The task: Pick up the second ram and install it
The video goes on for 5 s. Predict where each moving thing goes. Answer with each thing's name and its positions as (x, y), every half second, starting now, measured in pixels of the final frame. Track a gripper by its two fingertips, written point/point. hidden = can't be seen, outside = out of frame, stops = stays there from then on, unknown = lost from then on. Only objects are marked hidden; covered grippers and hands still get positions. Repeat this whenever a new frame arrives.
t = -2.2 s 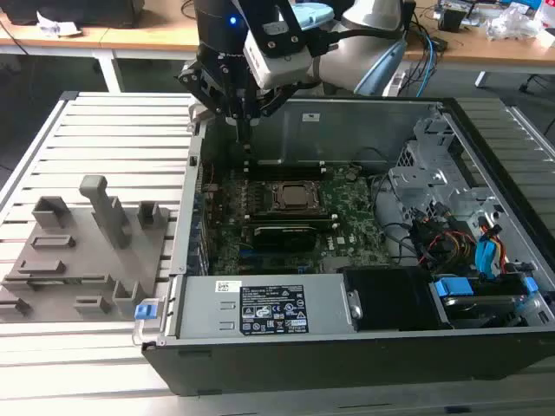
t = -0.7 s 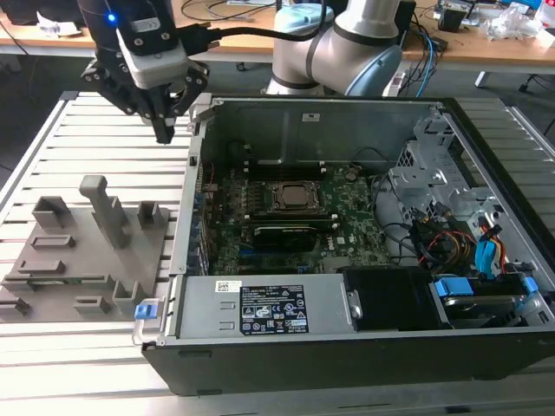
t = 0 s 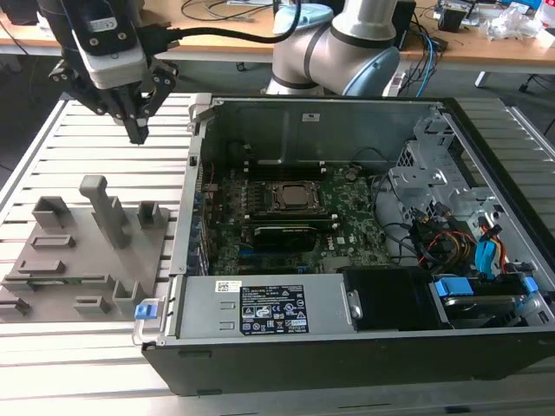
black robot gripper: (134, 143)/(140, 143) (121, 143)/(127, 143) (103, 143)/(109, 143) (82, 144)/(88, 144) (67, 145)/(73, 145) (47, 145)/(53, 145) (26, 145)/(32, 146) (13, 146)/(19, 146) outside outside outside

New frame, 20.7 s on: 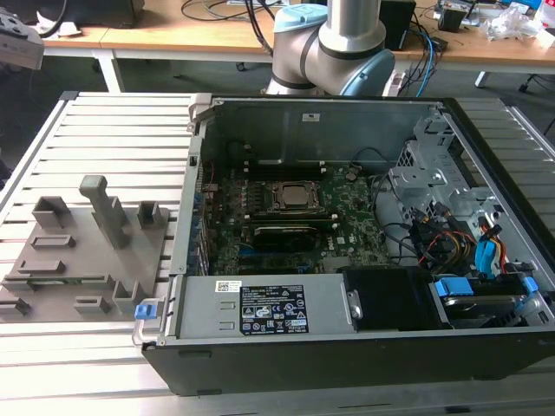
black robot gripper: (0, 190)/(2, 185) (0, 195)/(3, 190) (1, 199)/(4, 195) (5, 203)/(7, 198) (7, 206)/(10, 202) (9, 209)/(12, 204) (11, 212)/(13, 207) (12, 214)/(15, 210) (14, 216)/(16, 212) (16, 219)/(18, 215) (19, 223)/(21, 219)

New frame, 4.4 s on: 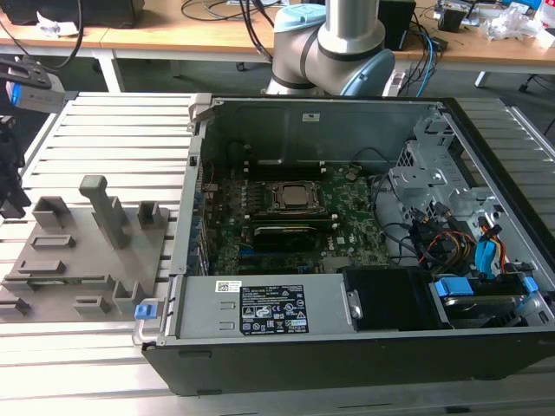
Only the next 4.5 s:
black robot gripper: (15, 218)/(17, 213) (18, 222)/(21, 218) (21, 226)/(24, 222) (23, 229)/(26, 224) (25, 231)/(28, 226) (27, 234)/(30, 229) (29, 237)/(32, 233) (31, 240)/(34, 236) (33, 242)/(36, 238) (35, 244)/(38, 240)

